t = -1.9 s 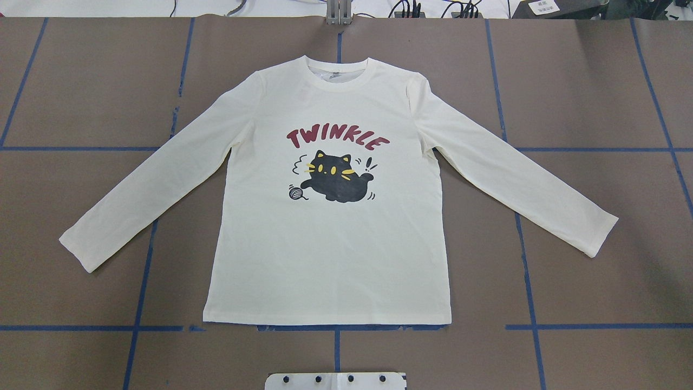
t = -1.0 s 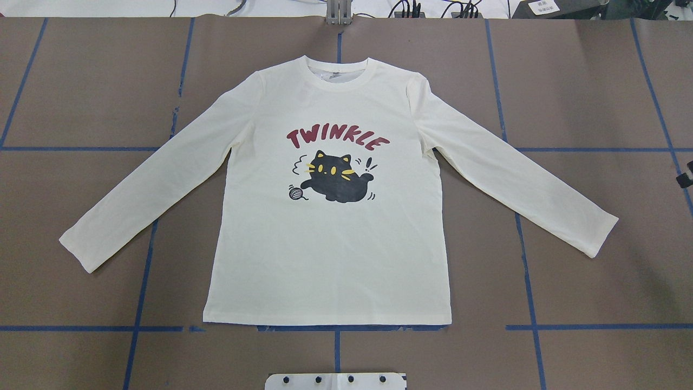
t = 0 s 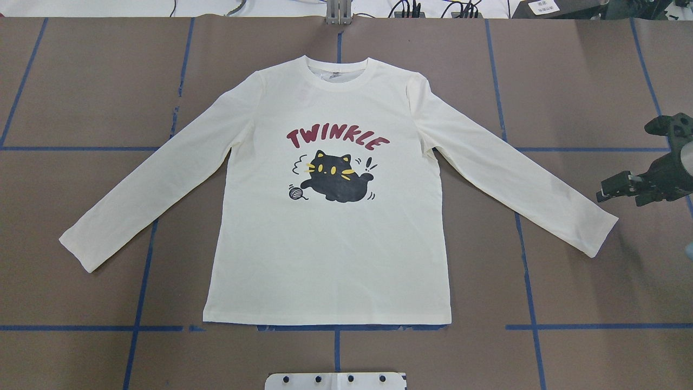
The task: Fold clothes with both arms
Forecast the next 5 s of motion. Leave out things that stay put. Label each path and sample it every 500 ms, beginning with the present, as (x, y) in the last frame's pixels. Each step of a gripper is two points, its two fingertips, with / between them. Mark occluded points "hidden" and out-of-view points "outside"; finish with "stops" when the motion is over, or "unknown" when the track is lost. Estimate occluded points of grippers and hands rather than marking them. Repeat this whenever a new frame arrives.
white long-sleeve shirt: (334, 193) (334, 193) (334, 193) (333, 193) (327, 193) (316, 194) (309, 195) stops
robot's left gripper: outside outside outside outside outside outside outside outside outside (26, 217)/(63, 212) (47, 230)/(80, 225)
robot's right gripper: (599, 199)/(635, 202) (593, 209)/(626, 215) (599, 214)/(622, 218) (610, 218)/(611, 218) (566, 198)/(567, 198) (416, 158)/(416, 158) (267, 169)/(268, 170) (223, 170)/(243, 179) (266, 155)/(303, 177) (347, 146)/(381, 169) (363, 147)/(398, 170)

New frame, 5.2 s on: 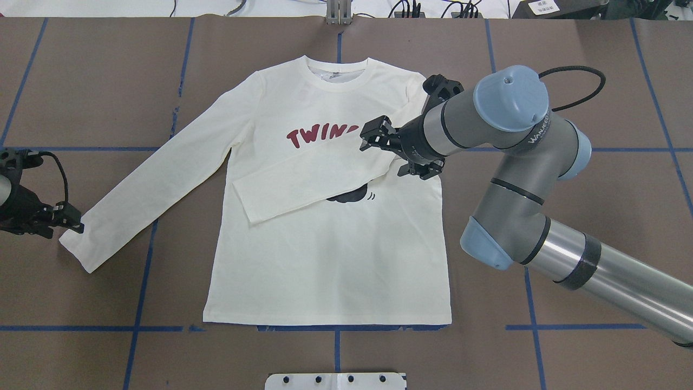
white long-sleeve shirt: (306, 195) (306, 195) (313, 195) (320, 196) (325, 197) (328, 198) stops
robot's left gripper: (52, 234)/(82, 230) (58, 238)/(79, 235) (71, 236)/(72, 236) (155, 202)/(155, 201) (327, 137)/(327, 137) (418, 148)/(419, 147) (371, 163)/(404, 146) (270, 159)/(307, 141) (250, 160)/(287, 143) stops
robot's right gripper: (363, 148)/(398, 171) (363, 148)/(398, 171) (364, 146)/(398, 169) (401, 126)/(435, 152) (513, 126)/(547, 147) (539, 136)/(574, 156) (513, 148)/(548, 167) (435, 228)/(471, 247) (420, 303)/(443, 317) (433, 316)/(454, 327) (445, 320)/(448, 321)

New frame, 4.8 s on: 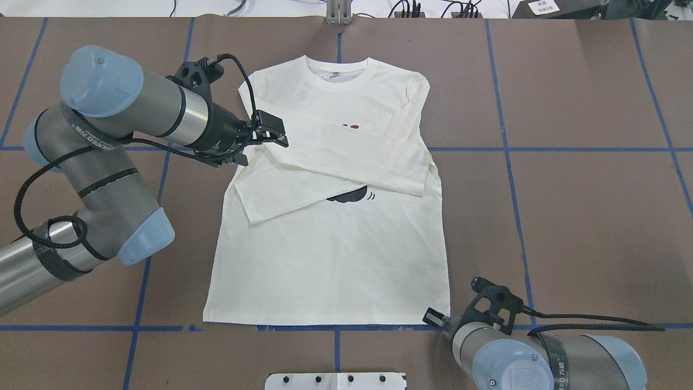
white long-sleeve shirt: (331, 199) (331, 199) (331, 199) (331, 199) (331, 199) (331, 199) (331, 199) (331, 199) (332, 212) (335, 239) (336, 206)
robot's left gripper: (249, 160)/(286, 143) (246, 158)/(283, 140) (215, 235)/(253, 217) (181, 301)/(218, 282) (185, 319)/(217, 302) (192, 326)/(218, 313) (199, 328)/(218, 318) (208, 317)/(208, 317) (214, 335)/(215, 335) (208, 363)/(208, 362) (234, 230)/(234, 230)
robot's right gripper: (439, 318)/(453, 326) (449, 319)/(449, 319) (445, 318)/(445, 318) (444, 319)/(444, 319) (444, 319)/(444, 319) (444, 319)/(444, 319) (445, 319)/(445, 319) (444, 319)/(444, 319) (451, 333)/(451, 333) (476, 342)/(476, 343) (446, 244)/(447, 244)

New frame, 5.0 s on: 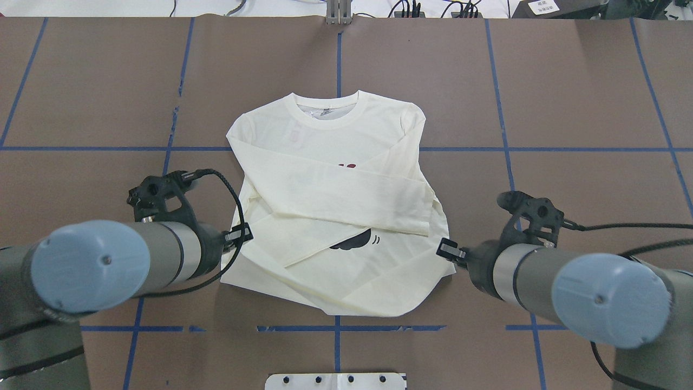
white long-sleeve shirt: (336, 208) (335, 187) (333, 170) (330, 161) (329, 160) (328, 160) (328, 160) (328, 160) (328, 160) (332, 163) (353, 178)
robot's left gripper: (235, 241)/(235, 241) (227, 161)/(227, 161) (226, 128)/(227, 128) (219, 118)/(220, 118) (221, 114)/(231, 111) (201, 126)/(227, 117) (192, 128)/(217, 119) (182, 114)/(208, 106) (176, 105)/(202, 98) (172, 106)/(199, 99) (179, 107)/(206, 100)
robot's right gripper: (450, 253)/(450, 253) (443, 174)/(443, 174) (432, 134)/(432, 134) (428, 120)/(429, 120) (421, 115)/(422, 116) (430, 135)/(452, 145) (432, 181)/(458, 200) (427, 195)/(452, 214) (425, 199)/(448, 216) (428, 203)/(436, 208) (454, 240)/(455, 240)

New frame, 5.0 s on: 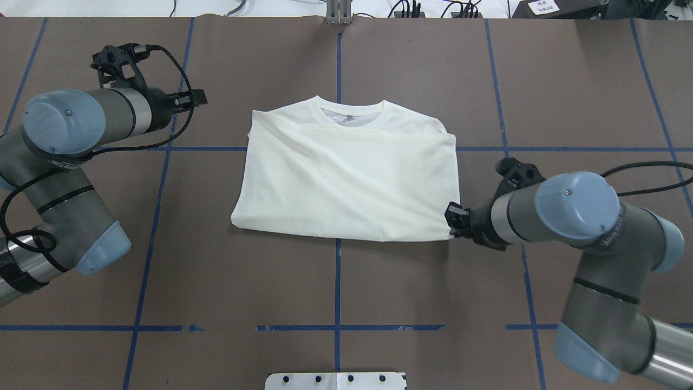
white long-sleeve shirt: (350, 173) (382, 228) (403, 263) (402, 264) (402, 264) (402, 264) (385, 254) (359, 217) (348, 196) stops
robot's left gripper: (177, 107)/(204, 100) (204, 142)/(230, 135) (220, 199)/(246, 184) (254, 235)/(279, 219) (272, 245)/(295, 232) (277, 249)/(292, 241) (272, 226)/(273, 226) (277, 132)/(278, 132) (285, 91)/(288, 90) (269, 105)/(289, 92) (263, 109)/(284, 97)
robot's right gripper: (452, 231)/(453, 232) (465, 375)/(468, 376) (451, 341)/(490, 356) (447, 247)/(486, 270) (447, 237)/(486, 261) (449, 237)/(487, 261) (450, 235)/(488, 259) (440, 229)/(478, 253) (428, 232)/(465, 256) (403, 267)/(439, 290) (386, 268)/(420, 290)

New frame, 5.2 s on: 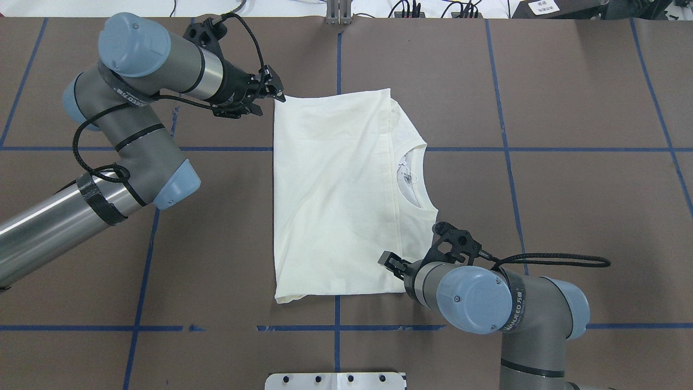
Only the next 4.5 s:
robot's left gripper: (262, 111)/(283, 98) (261, 111)/(282, 99) (259, 112)/(281, 99) (259, 112)/(280, 100) (256, 113)/(278, 101) (241, 152)/(262, 137) (253, 256)/(273, 240) (267, 301)/(287, 285) (271, 303)/(287, 290) (281, 299)/(282, 298)
robot's right gripper: (389, 264)/(421, 285) (389, 260)/(420, 279) (389, 265)/(416, 282) (393, 272)/(411, 283) (401, 279)/(402, 279) stops

